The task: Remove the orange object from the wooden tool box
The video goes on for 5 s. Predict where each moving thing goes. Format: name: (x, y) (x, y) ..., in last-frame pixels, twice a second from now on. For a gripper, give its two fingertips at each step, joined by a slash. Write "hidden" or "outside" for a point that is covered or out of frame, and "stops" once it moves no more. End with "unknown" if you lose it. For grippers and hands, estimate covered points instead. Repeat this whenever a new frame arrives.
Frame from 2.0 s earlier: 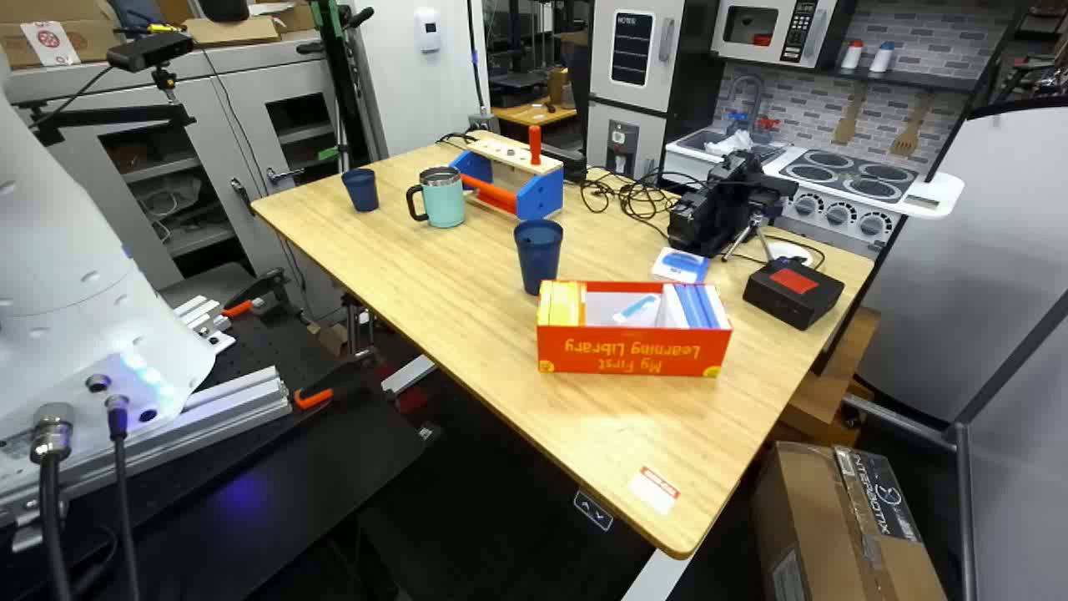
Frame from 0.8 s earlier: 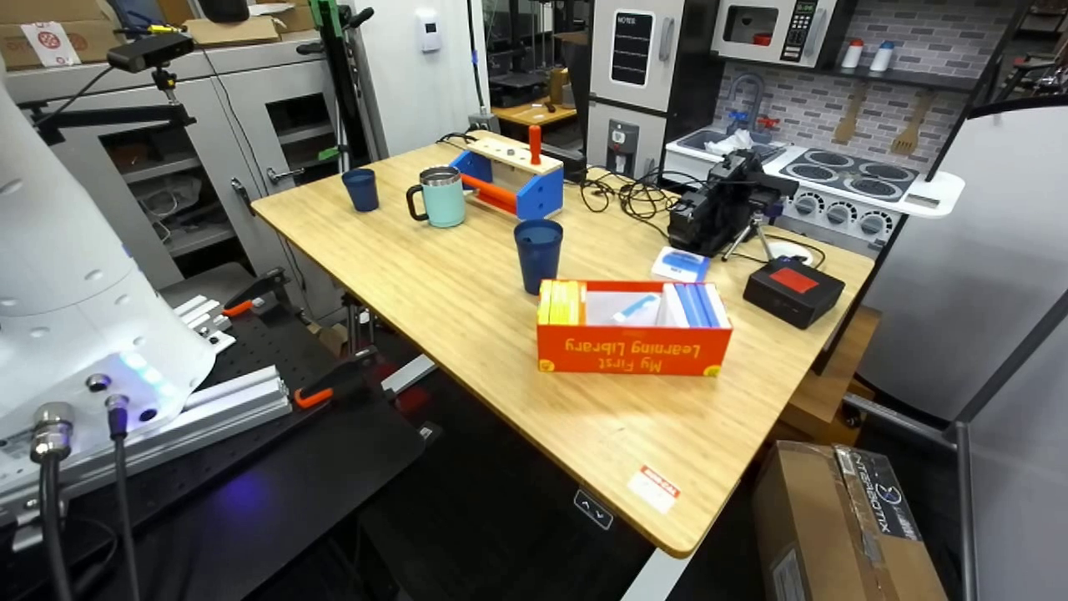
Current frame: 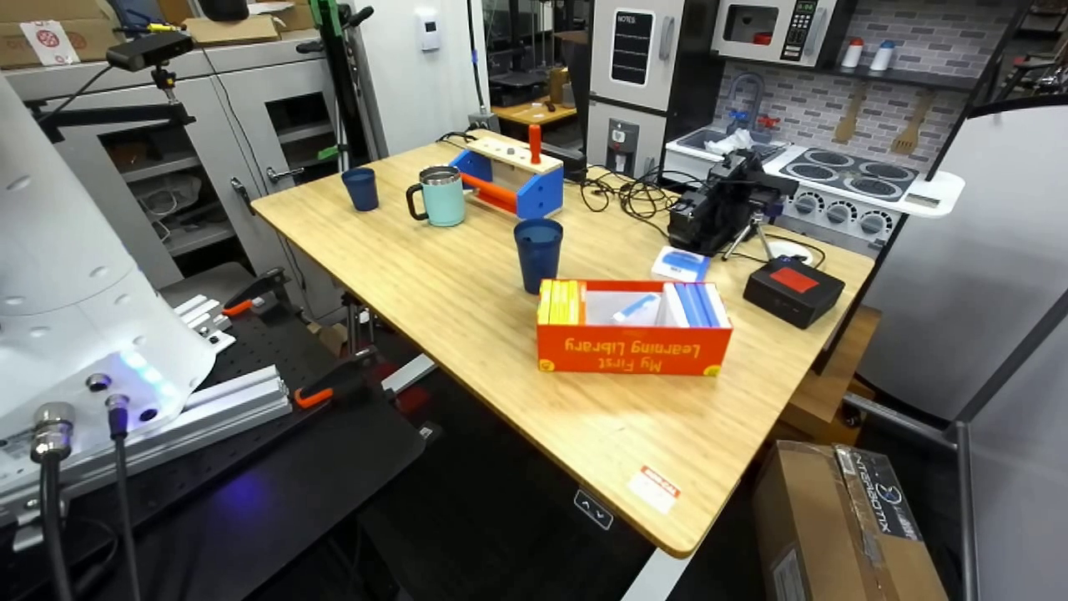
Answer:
gripper: outside (558, 29)/(506, 33) (570, 62)/(521, 68) (570, 65)/(521, 71) (565, 102)/(523, 110) (559, 120)/(519, 127) (554, 119)/(514, 123) (559, 131)/(520, 131) (547, 134)/(522, 132) (539, 142)/(524, 140) (549, 143)/(516, 139)

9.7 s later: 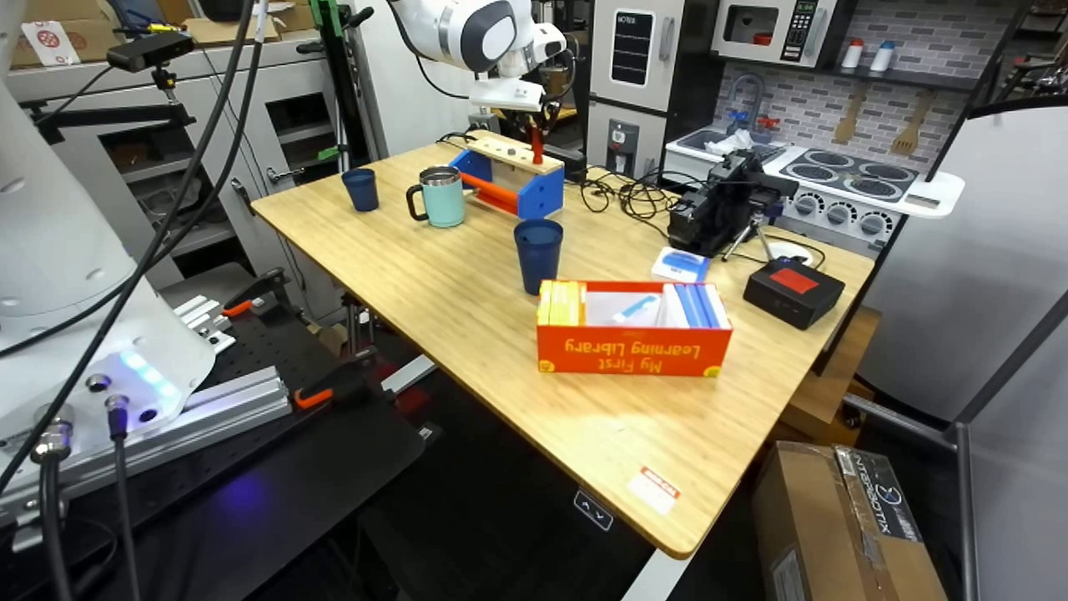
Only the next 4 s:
gripper: (544, 141)/(533, 140) (544, 141)/(532, 140) (543, 141)/(533, 138) (537, 142)/(531, 138) (528, 144)/(524, 140) (523, 144)/(522, 136) (521, 139)/(521, 122) (515, 135)/(516, 116) (506, 102)/(507, 79)

